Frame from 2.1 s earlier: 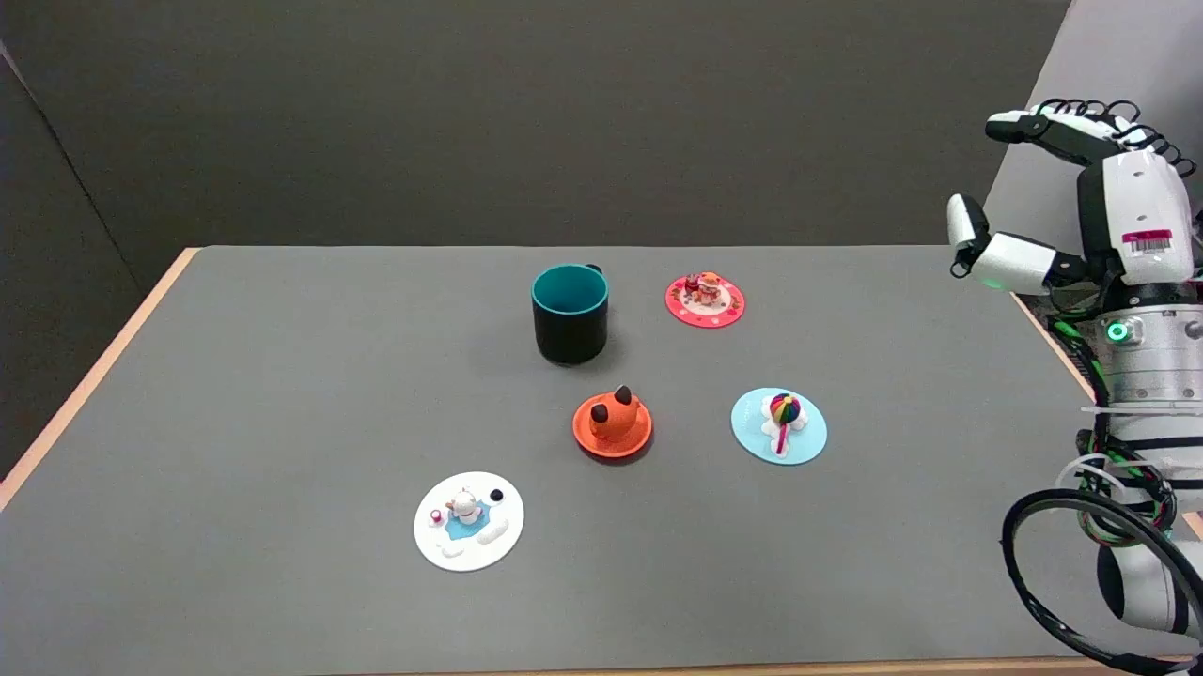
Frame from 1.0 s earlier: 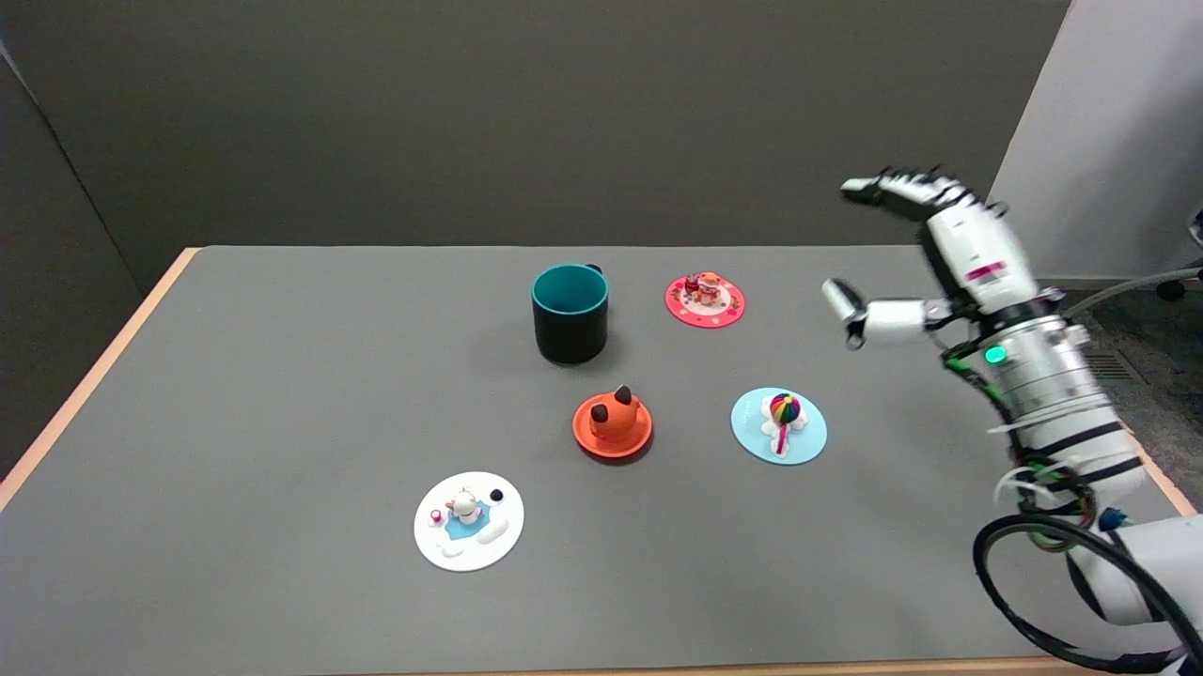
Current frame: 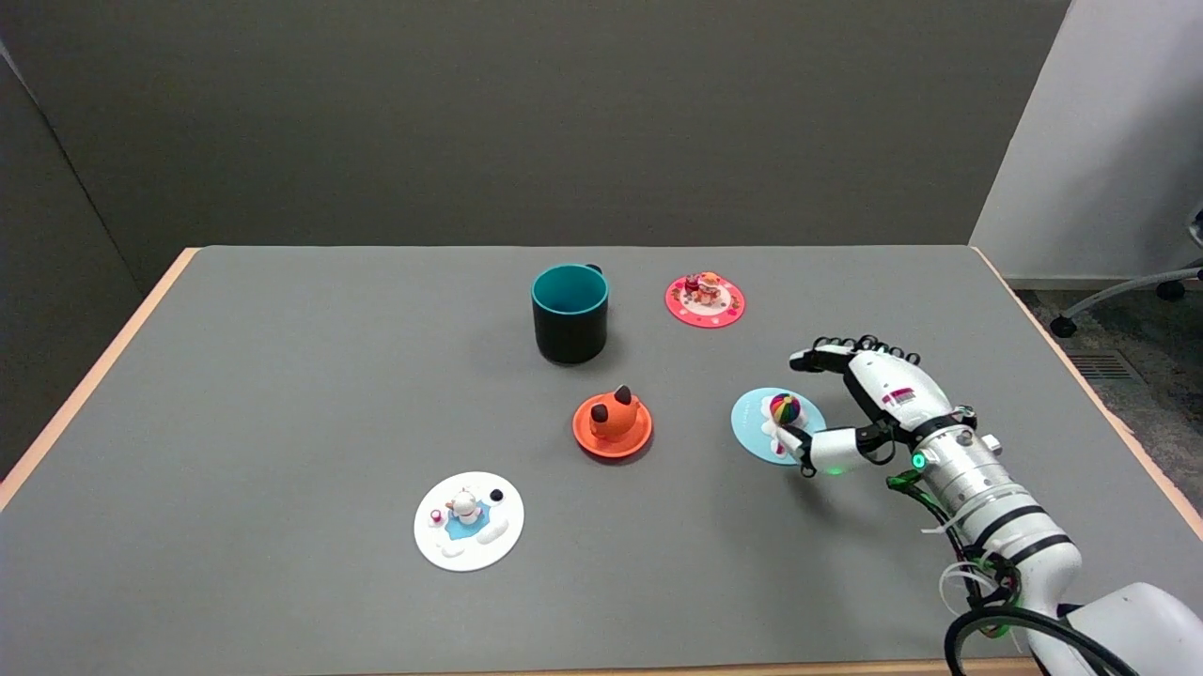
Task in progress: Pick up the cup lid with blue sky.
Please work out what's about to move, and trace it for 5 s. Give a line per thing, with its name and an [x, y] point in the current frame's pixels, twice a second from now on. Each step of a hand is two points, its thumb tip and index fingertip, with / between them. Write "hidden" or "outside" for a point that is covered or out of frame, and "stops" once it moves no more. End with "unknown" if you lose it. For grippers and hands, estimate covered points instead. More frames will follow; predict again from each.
white five-fingered robot hand: [776, 428]/[791, 362] [773, 413]/[782, 346] [771, 413]/[774, 329] [779, 407]/[780, 326] [785, 419]/[785, 339] [784, 433]/[783, 356] [769, 430]/[767, 362] [771, 430]/[769, 362] [776, 430]/[776, 368] [774, 428]/[776, 372] [786, 407]/[795, 389]

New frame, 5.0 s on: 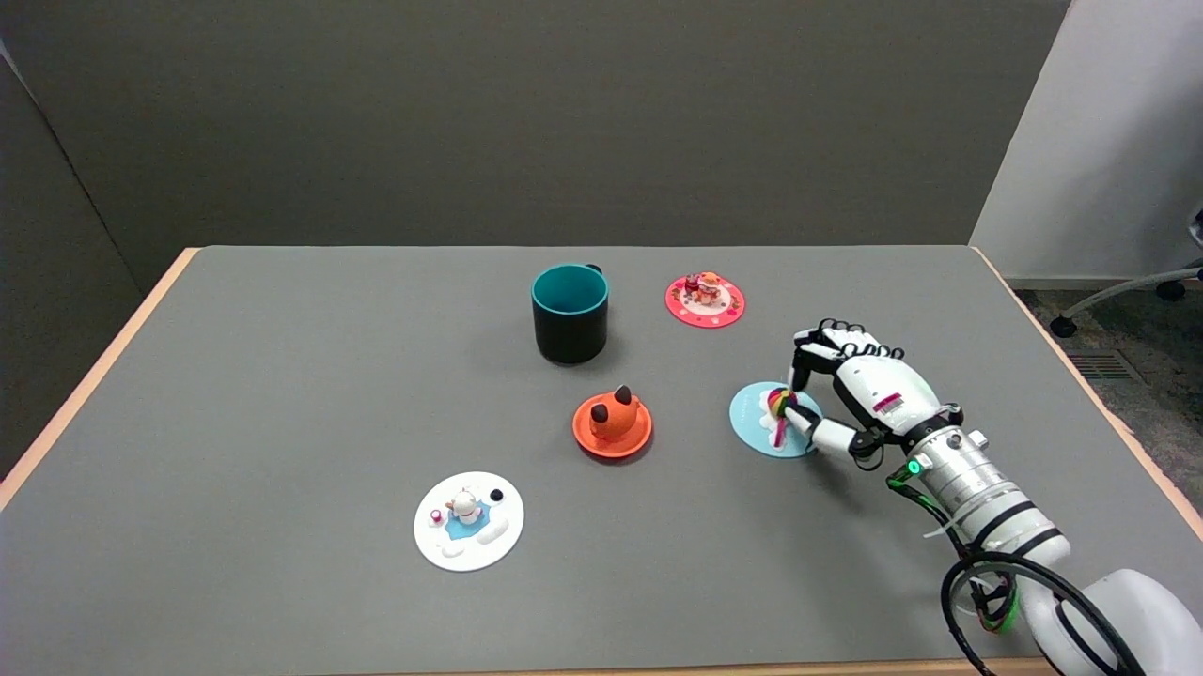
white five-fingered robot hand: [786, 407]/[795, 389] [790, 399]/[790, 382] [791, 409]/[787, 367] [791, 430]/[786, 347] [788, 424]/[778, 351] [790, 418]/[772, 355] [790, 417]/[770, 364] [785, 415]/[766, 369] [781, 413]/[759, 371] [780, 413]/[756, 371] [777, 410]/[765, 378]

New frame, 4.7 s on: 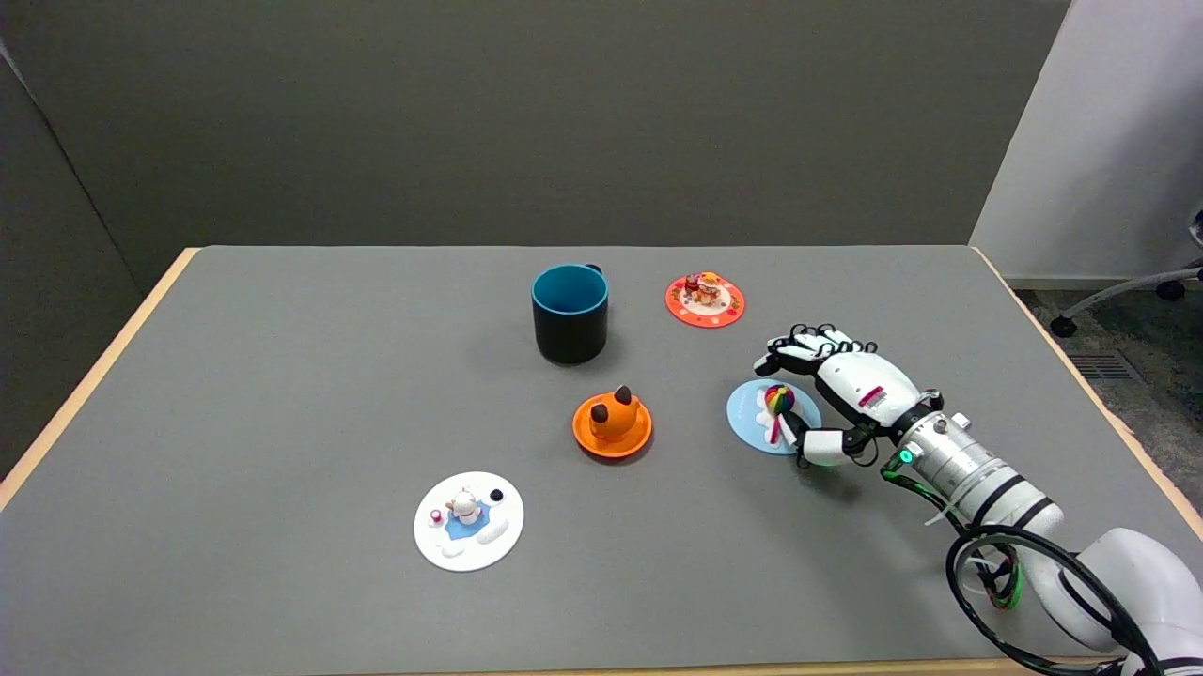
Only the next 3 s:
light blue cup lid with rainbow balloon: [774, 417] [773, 411] [773, 411] [769, 398] [725, 362] [681, 327] [637, 291]
white five-fingered robot hand: [780, 413]/[756, 370] [774, 407]/[771, 383] [774, 407]/[773, 383] [773, 396]/[771, 372] [731, 362]/[728, 335] [689, 329]/[685, 298] [647, 295]/[643, 261]

